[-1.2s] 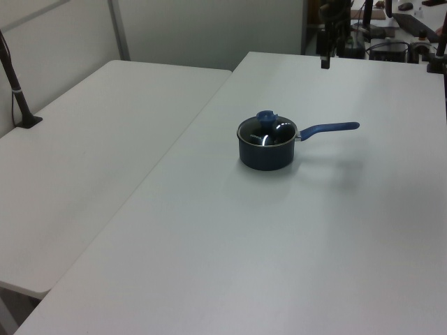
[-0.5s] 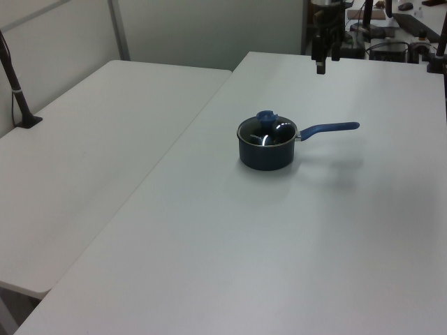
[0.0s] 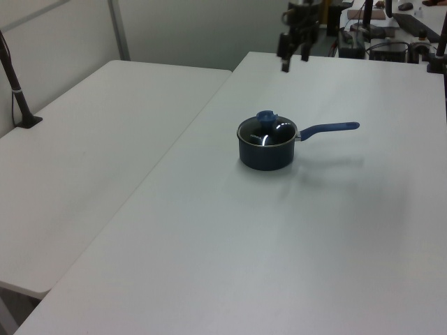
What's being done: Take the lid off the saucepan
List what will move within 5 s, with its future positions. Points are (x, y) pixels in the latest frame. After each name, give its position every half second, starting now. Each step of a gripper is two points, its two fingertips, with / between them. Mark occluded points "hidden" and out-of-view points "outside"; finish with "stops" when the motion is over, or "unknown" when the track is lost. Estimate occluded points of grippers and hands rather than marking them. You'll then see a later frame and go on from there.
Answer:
glass lid with blue knob: (267, 130) (267, 130) (267, 130) (267, 130) (267, 128) (263, 120) (264, 107) (267, 139) (274, 195) (271, 231) (271, 236)
gripper: (305, 61)/(287, 72) (281, 94)/(260, 104) (280, 107)/(258, 117) (280, 116)/(259, 125) (277, 118)/(262, 124) (272, 108)/(257, 113) (275, 92)/(259, 97) (271, 118)/(257, 127) (282, 182)/(271, 197) (278, 217)/(266, 233) (279, 217)/(265, 236)

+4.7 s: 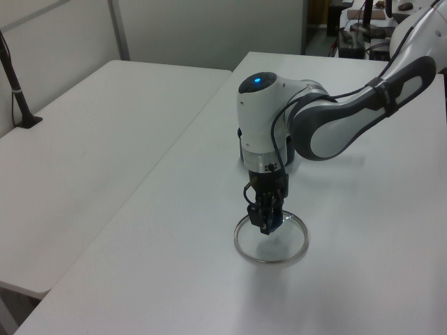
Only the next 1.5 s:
gripper: (278, 219)/(266, 235) (281, 214)/(264, 237) (283, 168)/(264, 190) (316, 77)/(301, 92)

